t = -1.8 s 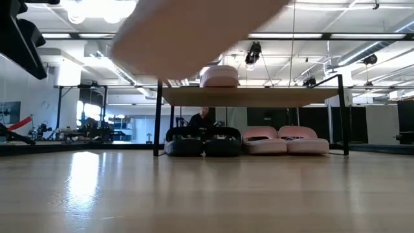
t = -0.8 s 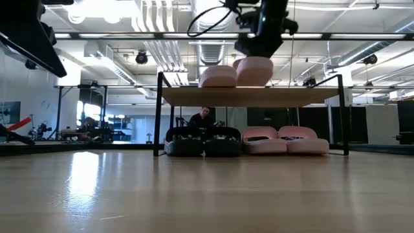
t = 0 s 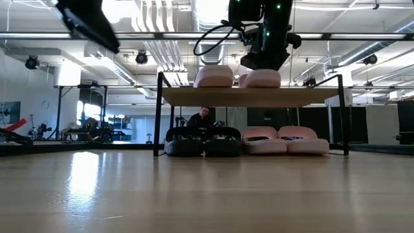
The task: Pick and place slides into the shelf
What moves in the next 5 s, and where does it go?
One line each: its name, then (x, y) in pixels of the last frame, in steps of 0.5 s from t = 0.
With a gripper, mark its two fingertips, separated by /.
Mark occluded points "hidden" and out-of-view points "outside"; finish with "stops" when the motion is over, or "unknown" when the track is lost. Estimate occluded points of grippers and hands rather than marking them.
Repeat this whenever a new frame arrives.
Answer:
pink slide sandal: (213, 78) (213, 78) (213, 78) (221, 78) (228, 78) (230, 78) (229, 78) (227, 78) stops
robot's left gripper: (117, 52)/(118, 46) (160, 40)/(162, 35) (182, 61)/(182, 61) (193, 86)/(193, 86) (201, 86)/(201, 86) (171, 43)/(171, 43) (168, 31)/(168, 31) (169, 36)/(169, 36) (177, 39)/(177, 39) (190, 55)/(190, 55) (189, 52)/(189, 52)
robot's right gripper: (266, 82)/(269, 80) (274, 69)/(284, 65) (289, 40)/(291, 40) (287, 45)/(287, 45) (289, 49)/(290, 49) (310, 72)/(310, 72) (295, 91)/(295, 91) (279, 93)/(279, 93) (280, 93)/(280, 93) (275, 69)/(275, 69) (253, 86)/(253, 86)

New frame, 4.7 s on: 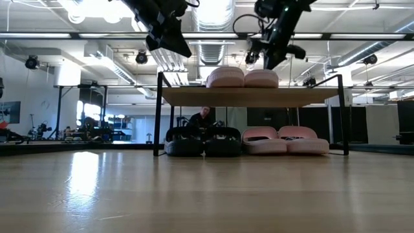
robot's left gripper: (189, 54)/(189, 54) (188, 53)/(188, 53) (188, 54)/(188, 53) (175, 43)/(175, 43) outside outside (83, 4)/(82, 4) (87, 38)/(87, 38) (86, 42)/(86, 42) stops
robot's right gripper: (265, 73)/(266, 73) (246, 91)/(247, 91) (242, 90)/(242, 90) (255, 57)/(255, 57) (293, 14)/(293, 14) (345, 17)/(345, 17) (353, 9)/(353, 9) (337, 31)/(337, 31) (333, 53)/(333, 54) stops

